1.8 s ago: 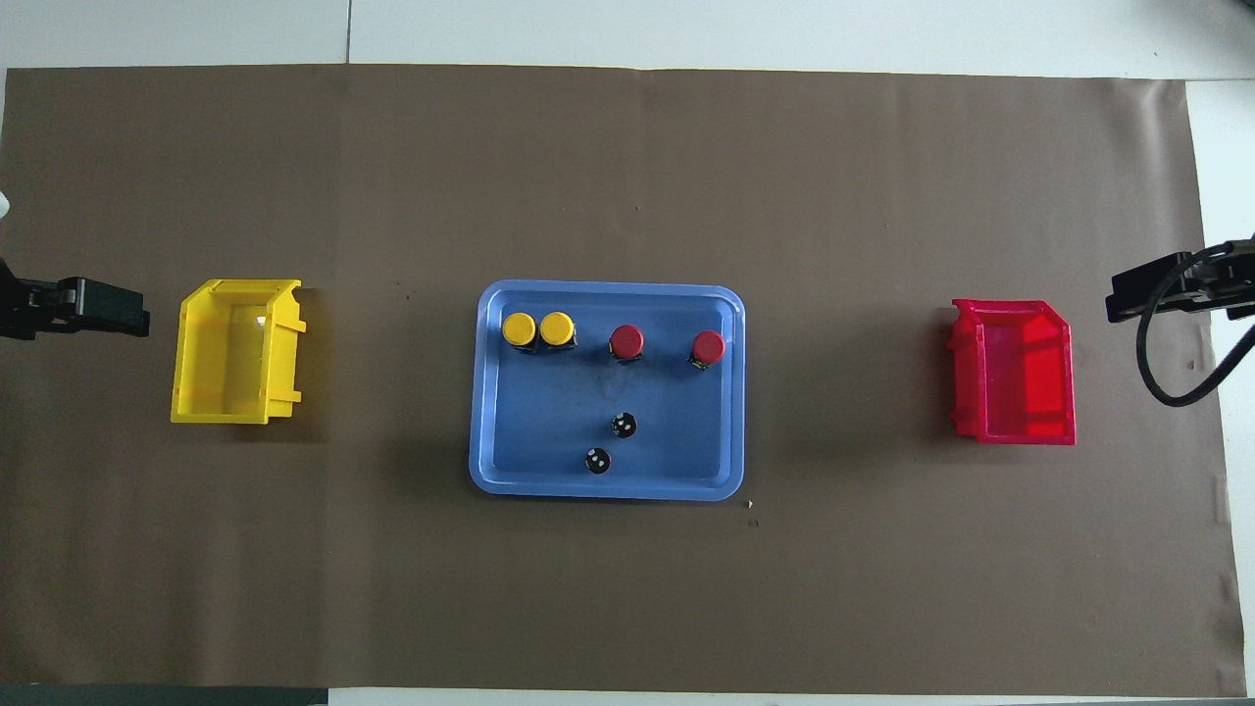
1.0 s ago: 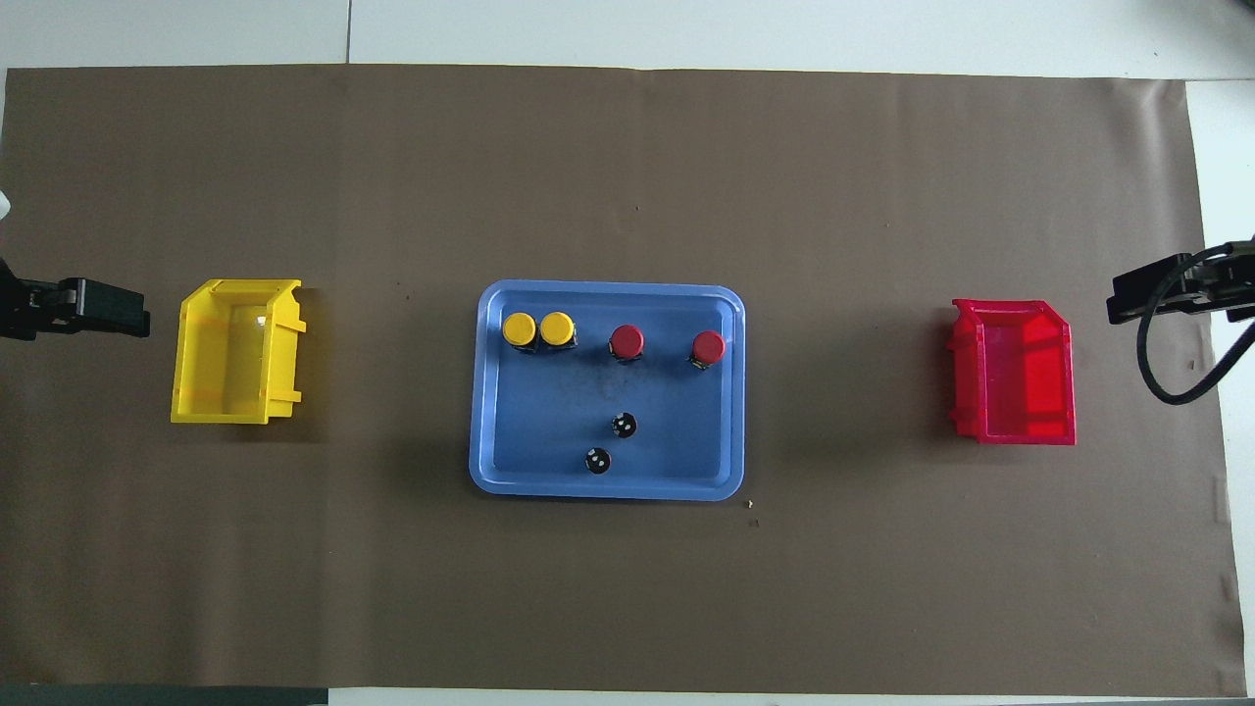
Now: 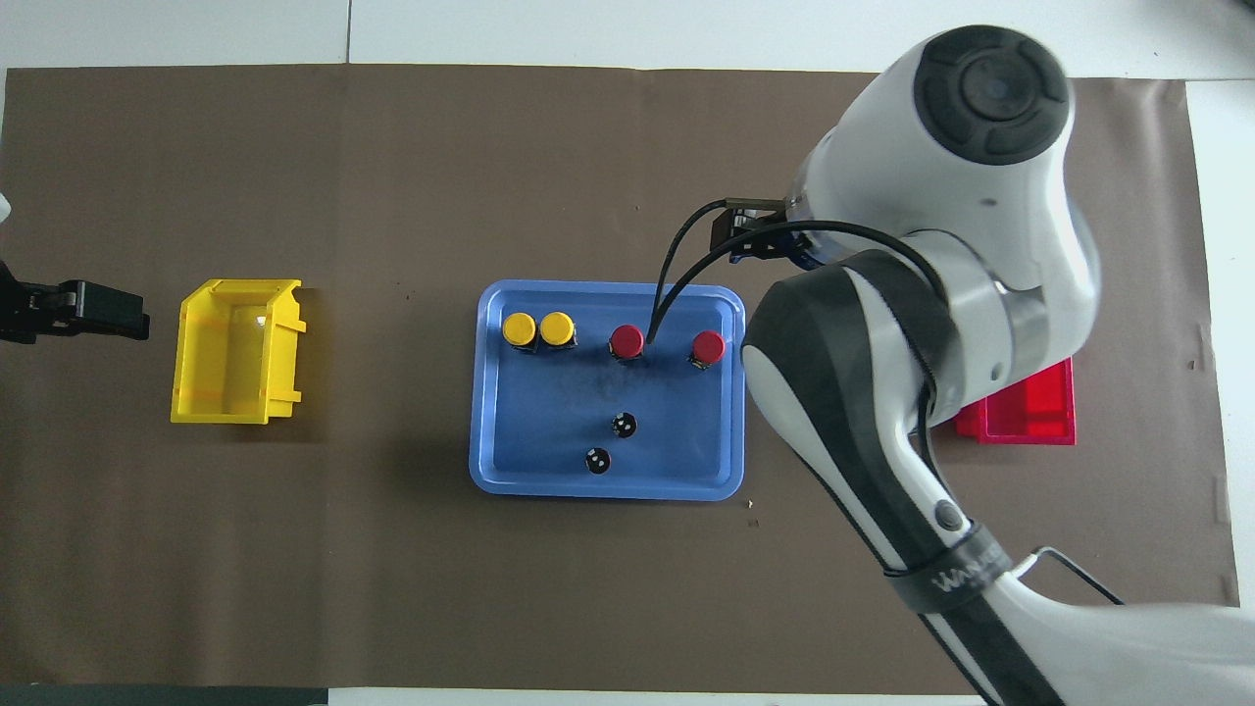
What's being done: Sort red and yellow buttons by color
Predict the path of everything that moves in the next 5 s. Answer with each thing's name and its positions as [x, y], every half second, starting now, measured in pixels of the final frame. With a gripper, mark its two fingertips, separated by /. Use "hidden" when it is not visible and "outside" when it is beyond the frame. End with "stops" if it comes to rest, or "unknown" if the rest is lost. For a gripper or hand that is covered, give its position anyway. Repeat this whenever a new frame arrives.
red button: [706, 349] [706, 349] hidden hidden hidden [1016, 340] [1035, 383] [1025, 406] stops
yellow button: [520, 329] [520, 329] [520, 329] [520, 329] [520, 329] [520, 329] [520, 329] [520, 329] [520, 330] [520, 332] [425, 307]
robot's left gripper: [136, 326]/[29, 331] [134, 326]/[27, 332] [135, 328]/[28, 333] [141, 325]/[36, 331] [272, 302]/[188, 314] [466, 320]/[409, 332] [524, 325]/[474, 337] [537, 320]/[489, 331] [534, 319]/[487, 331] [525, 321]/[496, 329] [487, 298]/[453, 308]
robot's right gripper: [826, 263]/[738, 253] [754, 322]/[679, 313] [739, 341]/[681, 335] [724, 348]/[686, 344] [783, 301]/[747, 298] [1072, 338]/[1035, 342] [1065, 375]/[1031, 380] [1041, 399]/[1009, 404] [1042, 408]/[1011, 413] [1051, 405]/[1004, 413] [1088, 343]/[1028, 355]

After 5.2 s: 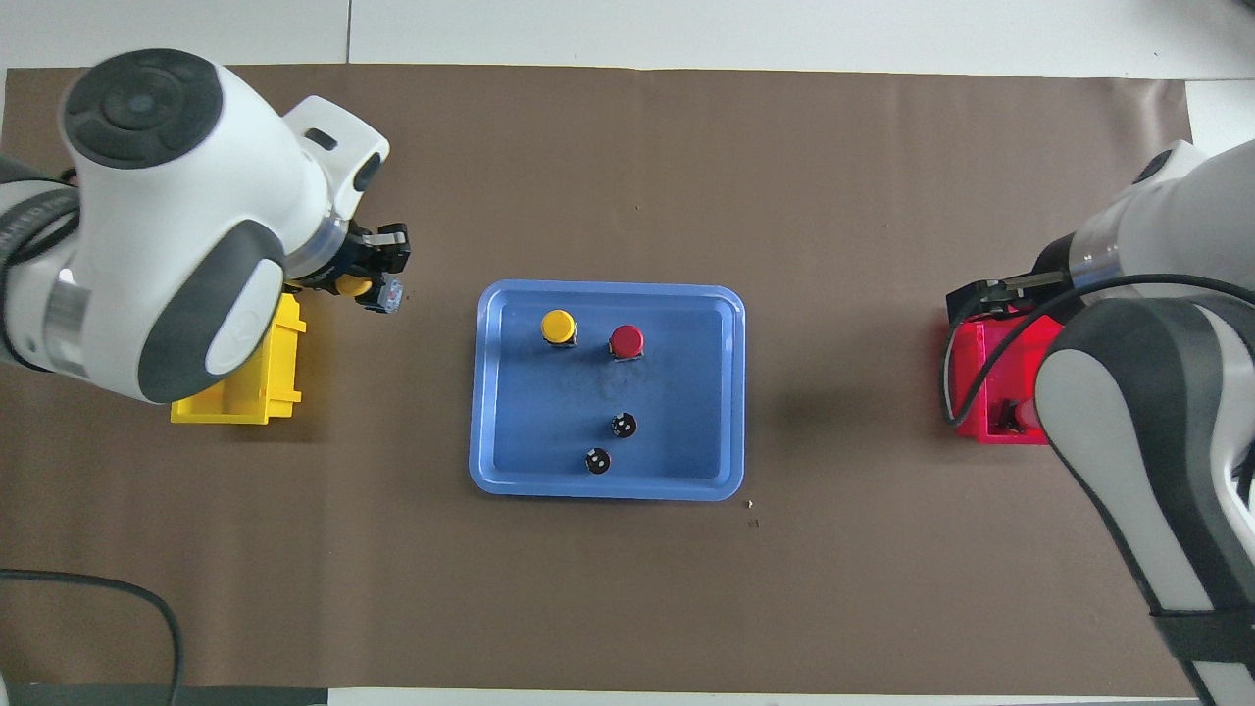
red button: [625, 343] [625, 343] [625, 343] hidden hidden hidden hidden [1014, 329] [1028, 347] [1015, 353] [1012, 351]
yellow button: [367, 290] [164, 297] [195, 361] [228, 369] [235, 369] [235, 369] [235, 369] [235, 369] hidden hidden [235, 369]
robot's left gripper: [384, 275]/[346, 283] [167, 286]/[128, 290] [196, 352]/[160, 355] [232, 360]/[199, 363] [249, 360]/[216, 363] [244, 363]/[211, 364] [255, 360]/[183, 363] [217, 305]/[128, 311] [485, 298]/[408, 313] [586, 326]/[517, 343] [587, 323]/[528, 338]
robot's right gripper: [1034, 308]/[964, 317] [731, 305]/[655, 300] [678, 328]/[609, 325] [664, 335]/[601, 334] [661, 340]/[605, 340] [647, 339]/[616, 338] [760, 287]/[725, 290] [1029, 308]/[993, 315] [1074, 332]/[1040, 339] [1047, 344]/[1015, 351] [1034, 340]/[1003, 347]

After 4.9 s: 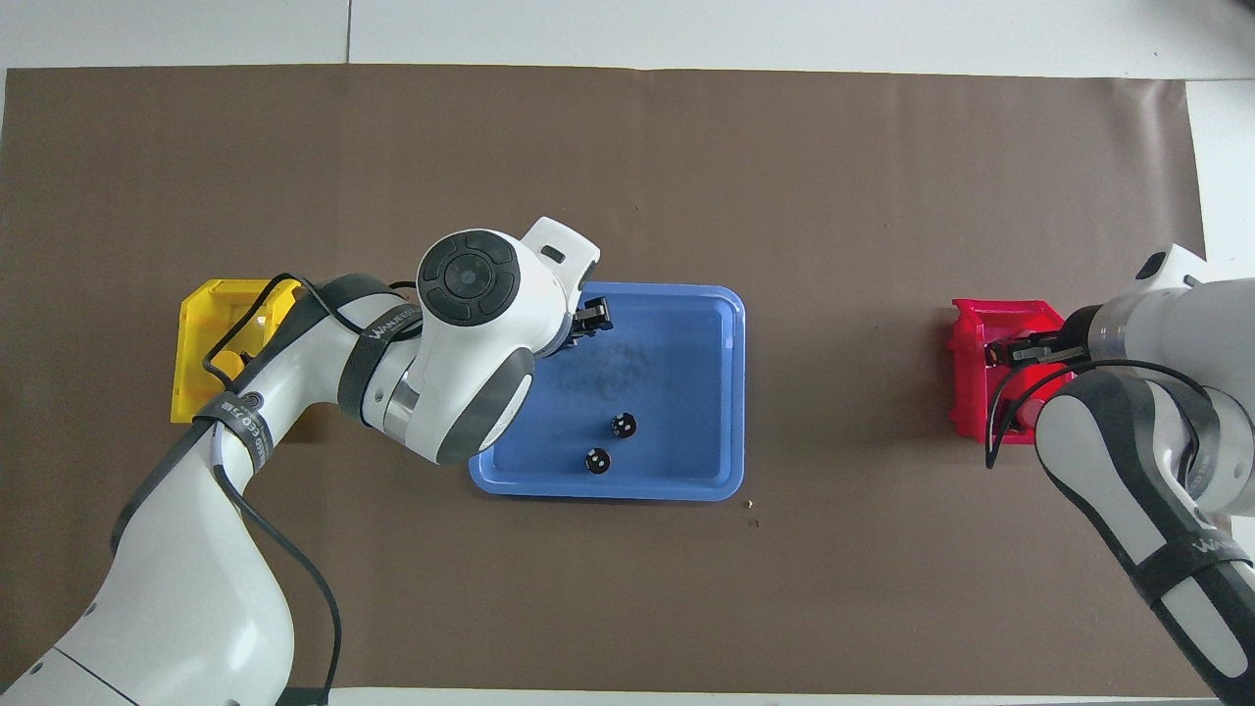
yellow button: [557, 329] [556, 330] [496, 307] [388, 285] [244, 276] [209, 293] [229, 317] stops
robot's left gripper: [587, 324]/[528, 339] [574, 321]/[540, 330] [565, 314]/[535, 323] [355, 254]/[319, 261] [235, 264]/[200, 264] [218, 285]/[184, 284] [226, 310]/[193, 310] [240, 311]/[208, 313] [243, 302]/[189, 306] [169, 266]/[75, 268] [110, 299]/outside
robot's right gripper: [1035, 340]/[1004, 347] [1032, 344]/[998, 351] [1089, 322]/[1027, 335] [1236, 319]/[1136, 330] outside/[1221, 337] outside/[1220, 336] outside/[1198, 330] outside/[1200, 338] outside/[1188, 339] stops

